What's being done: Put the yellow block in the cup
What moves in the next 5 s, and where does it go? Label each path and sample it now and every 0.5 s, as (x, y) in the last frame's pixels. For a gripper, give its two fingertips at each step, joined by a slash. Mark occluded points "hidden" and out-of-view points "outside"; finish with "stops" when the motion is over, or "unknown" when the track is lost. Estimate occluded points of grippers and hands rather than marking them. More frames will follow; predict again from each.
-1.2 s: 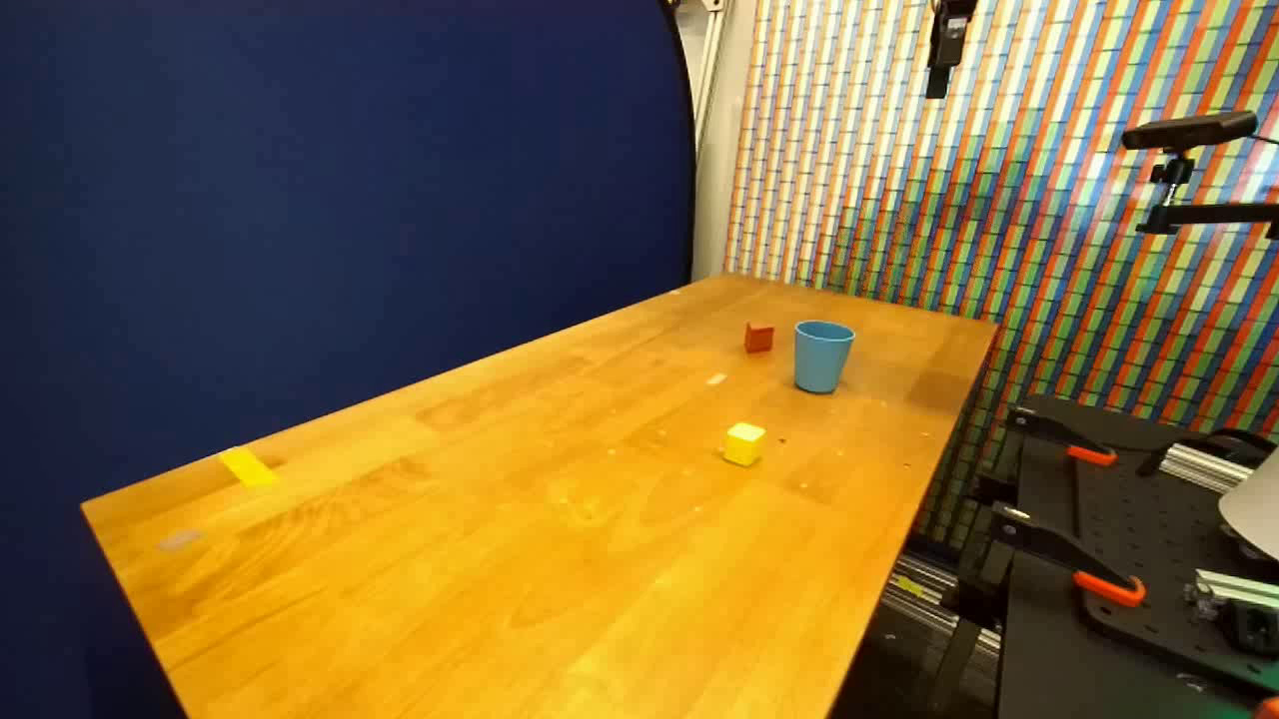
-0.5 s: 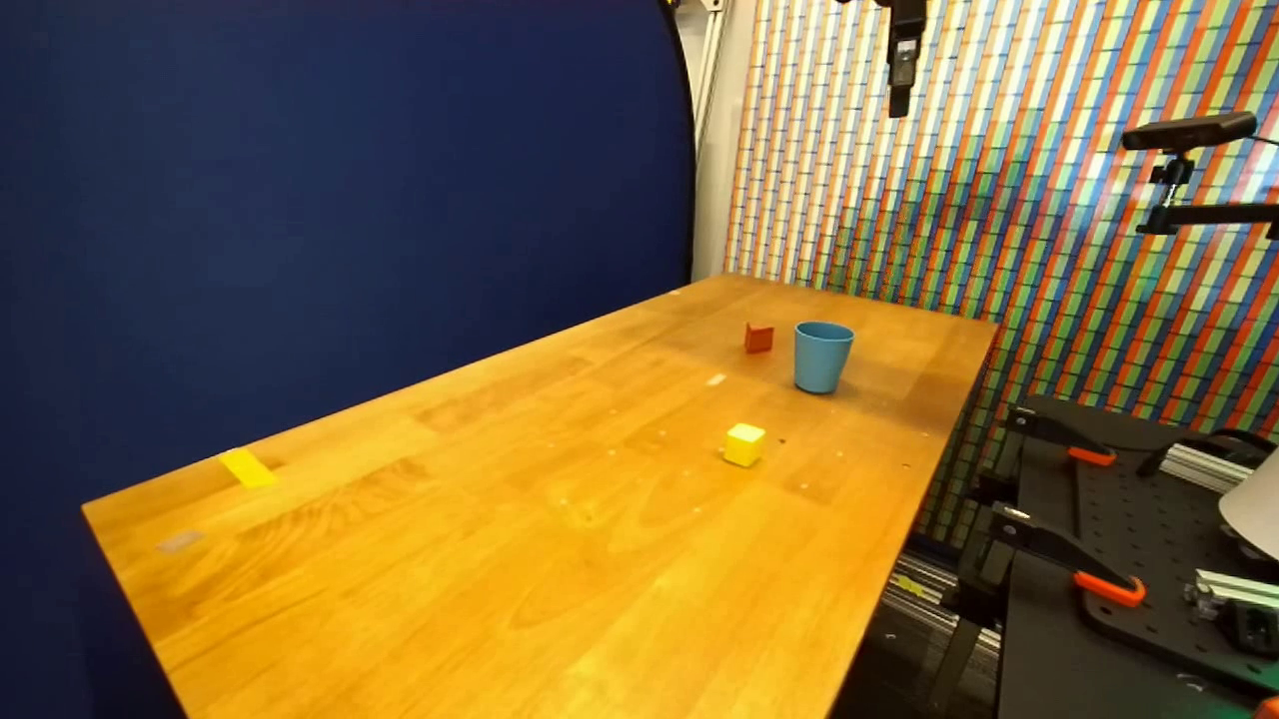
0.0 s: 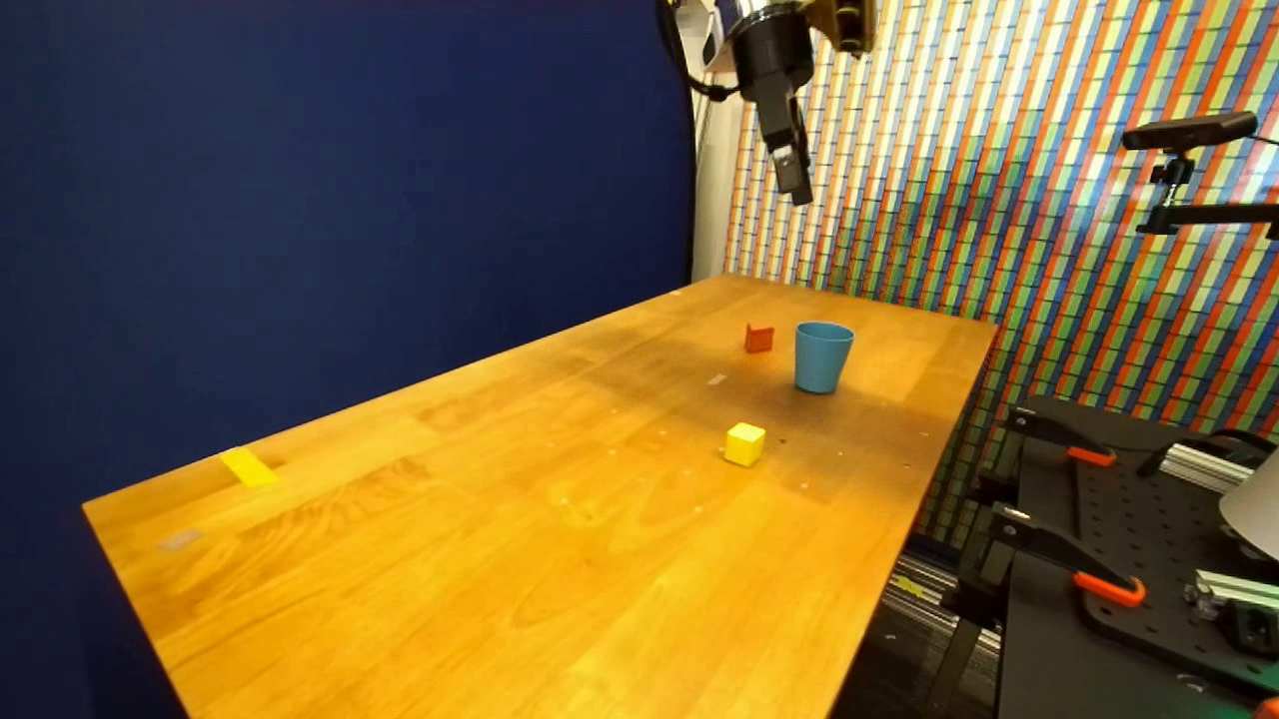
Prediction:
yellow block: (743, 443) (743, 443) (743, 443) (743, 443) (743, 443) (745, 440) (747, 436) (751, 347) (765, 287) (794, 299) (811, 312)
gripper: (804, 204)/(794, 194) (760, 307)/(737, 313) (744, 364)/(718, 380) (744, 400)/(715, 426) (758, 409)/(734, 434) (765, 420)/(753, 434) (768, 419)/(759, 429) (761, 331)/(749, 337) (783, 271)/(769, 273) (818, 290)/(801, 292) (839, 303)/(820, 304)

